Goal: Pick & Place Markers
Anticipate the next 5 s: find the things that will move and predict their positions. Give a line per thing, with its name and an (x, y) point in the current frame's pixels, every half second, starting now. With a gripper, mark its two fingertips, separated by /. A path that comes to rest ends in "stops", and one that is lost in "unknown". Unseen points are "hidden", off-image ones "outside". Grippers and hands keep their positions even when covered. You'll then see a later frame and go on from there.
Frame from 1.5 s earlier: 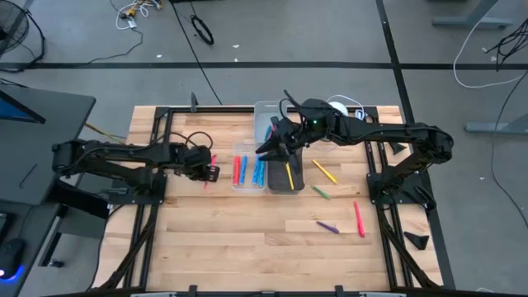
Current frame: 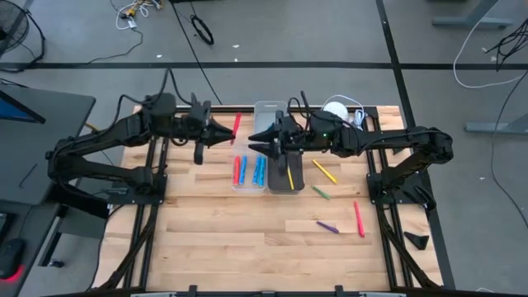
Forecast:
pink marker: (235, 129) (244, 131) (252, 133) (255, 135) (272, 131) (298, 126) (301, 138) (298, 146) (293, 152) (287, 162) (285, 168)
robot's left gripper: (236, 135)/(236, 137) (245, 134)/(245, 135) (254, 140)/(254, 141) (254, 140)/(254, 141) (247, 141)/(246, 149) (240, 138)/(240, 145) (240, 138)/(240, 146) (239, 141)/(239, 148) (238, 146)/(238, 154) stops
robot's right gripper: (249, 145)/(249, 138) (249, 138)/(250, 130) (249, 140)/(249, 132) (249, 140)/(249, 139) (271, 129)/(271, 128) (296, 130)/(297, 129) (302, 138)/(303, 138) (295, 148)/(296, 148) (294, 148)/(294, 148) (283, 161)/(284, 161) (284, 168)/(285, 168)

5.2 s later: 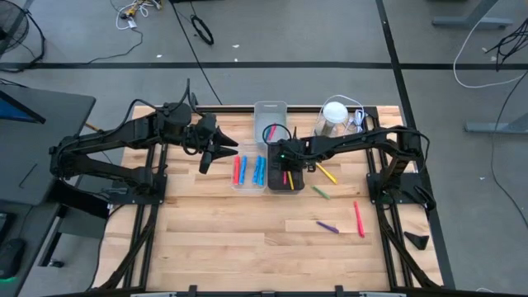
pink marker: (285, 169) (275, 171) stops
robot's left gripper: (239, 145)/(238, 153) (238, 145)/(238, 153) (233, 146)/(232, 153) (211, 141)/(211, 147) (204, 146)/(204, 153) (196, 141)/(197, 147) (198, 145)/(200, 151) (203, 148)/(205, 153) (207, 154)/(209, 159) stops
robot's right gripper: (282, 168)/(285, 168) (281, 168)/(285, 168) (280, 168)/(284, 168) (273, 166)/(277, 166) (272, 157)/(274, 157) (256, 151)/(257, 151) (254, 140)/(253, 140) (253, 141)/(253, 140) (254, 143)/(253, 143) (255, 145)/(255, 142) (293, 143)/(296, 134)

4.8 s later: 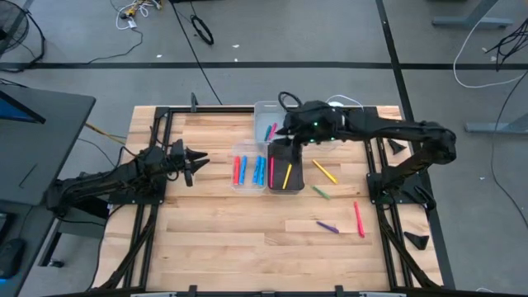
robot's right gripper: (274, 141)/(277, 134) (322, 153)/(326, 145) (328, 159)/(333, 151) (326, 163)/(333, 157) (323, 175)/(331, 171) (320, 186)/(327, 181) (320, 193)/(324, 186) (320, 195)/(324, 188) (318, 194)/(323, 191) (319, 202)/(321, 202) (313, 200)/(318, 200)

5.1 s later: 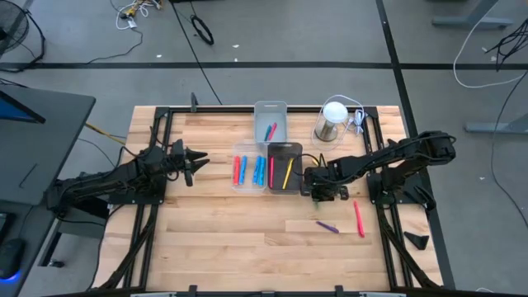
yellow marker: (288, 173) (288, 173) (288, 173) (288, 173) (288, 173) (288, 173) (289, 173) (294, 174) stops

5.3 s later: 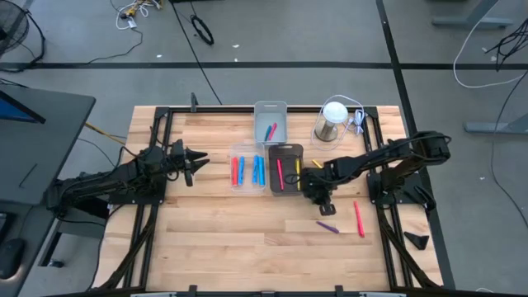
green marker: hidden hidden hidden (328, 196) (333, 192) hidden hidden hidden hidden hidden (261, 130)
robot's right gripper: (314, 203)/(313, 198) (319, 201)/(317, 196) (320, 199)/(320, 198) (328, 198)/(328, 197) (333, 195)/(333, 194) (324, 182)/(324, 182) (314, 172)/(315, 172) (292, 147)/(293, 147) (278, 125)/(279, 125) (269, 120)/(270, 120) (267, 133)/(268, 133)

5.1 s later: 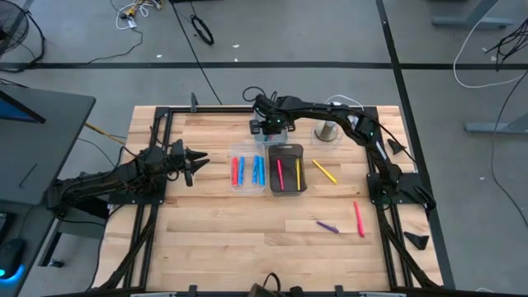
robot's right gripper: (266, 133)/(268, 133) (262, 133)/(267, 132) (262, 129)/(267, 127) (272, 139)/(277, 135) (298, 167)/(301, 162) (326, 196)/(329, 191) (341, 218)/(344, 212) (335, 226)/(337, 222) (339, 228)/(339, 227) (334, 237)/(334, 237) (328, 242)/(328, 242)

